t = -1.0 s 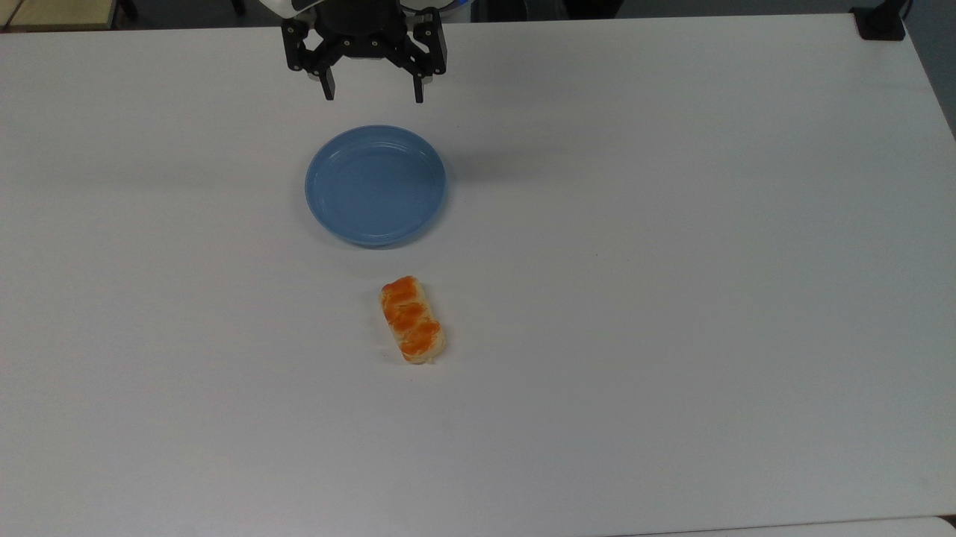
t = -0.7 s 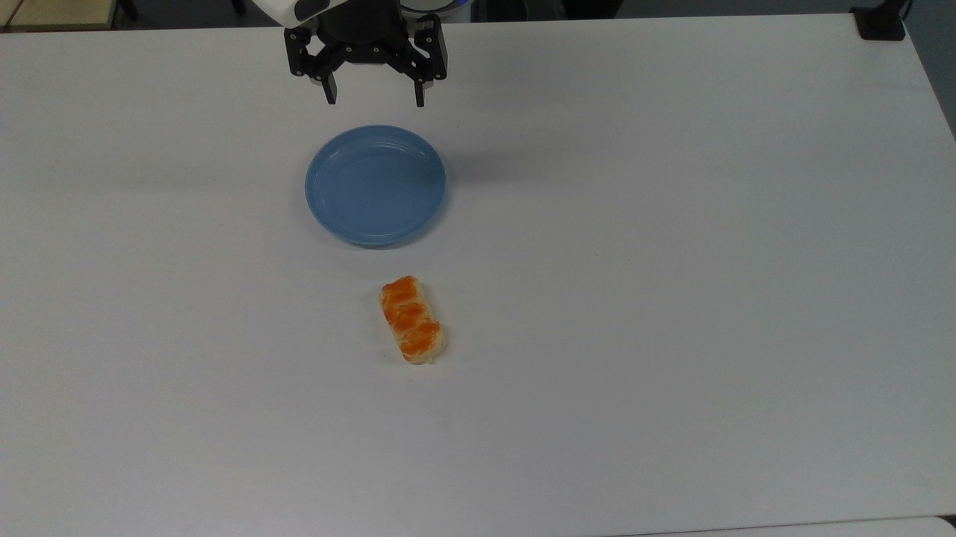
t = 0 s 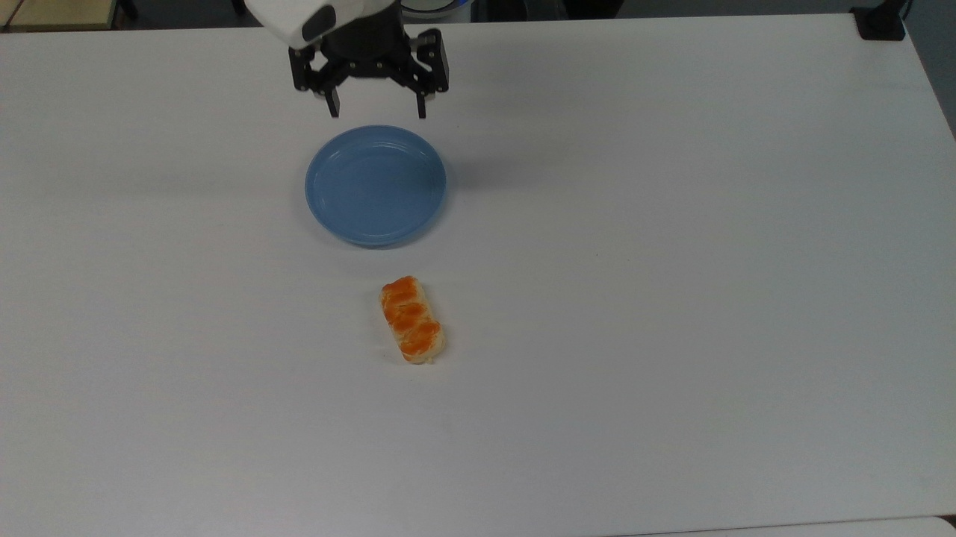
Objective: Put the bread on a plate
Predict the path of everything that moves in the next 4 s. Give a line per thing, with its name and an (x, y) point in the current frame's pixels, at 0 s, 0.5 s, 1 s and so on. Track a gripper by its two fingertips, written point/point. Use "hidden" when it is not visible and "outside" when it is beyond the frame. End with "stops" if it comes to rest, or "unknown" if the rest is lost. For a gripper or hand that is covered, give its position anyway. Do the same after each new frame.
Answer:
bread roll: (412, 319) (412, 319) (414, 322) (414, 326) (409, 316) (388, 249) (369, 170) (364, 170) (359, 172)
gripper: (338, 114)/(417, 114) (346, 246)/(419, 243) (362, 327)/(429, 322) (384, 335)/(435, 330) (401, 336)/(413, 335) (366, 247)/(380, 244) (352, 175)/(371, 171) (349, 171)/(370, 167) (324, 171)/(385, 158)

